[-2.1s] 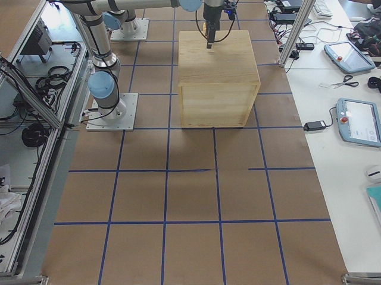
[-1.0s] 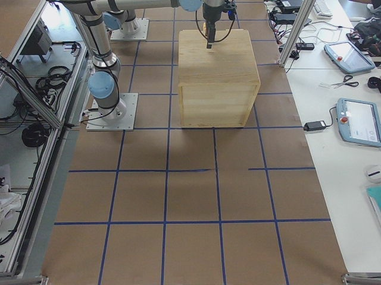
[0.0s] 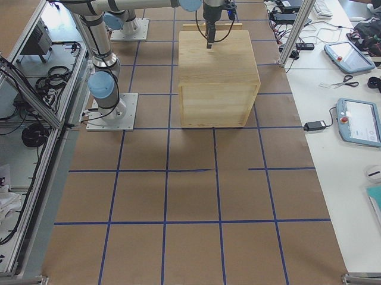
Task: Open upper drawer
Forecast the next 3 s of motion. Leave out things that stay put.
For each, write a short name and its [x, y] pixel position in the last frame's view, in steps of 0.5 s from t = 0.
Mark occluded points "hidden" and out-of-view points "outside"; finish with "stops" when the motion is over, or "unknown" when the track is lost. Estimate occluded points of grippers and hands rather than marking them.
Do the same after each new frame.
wooden upper drawer: [214, 48] [214, 43] [213, 39] [213, 36] stops

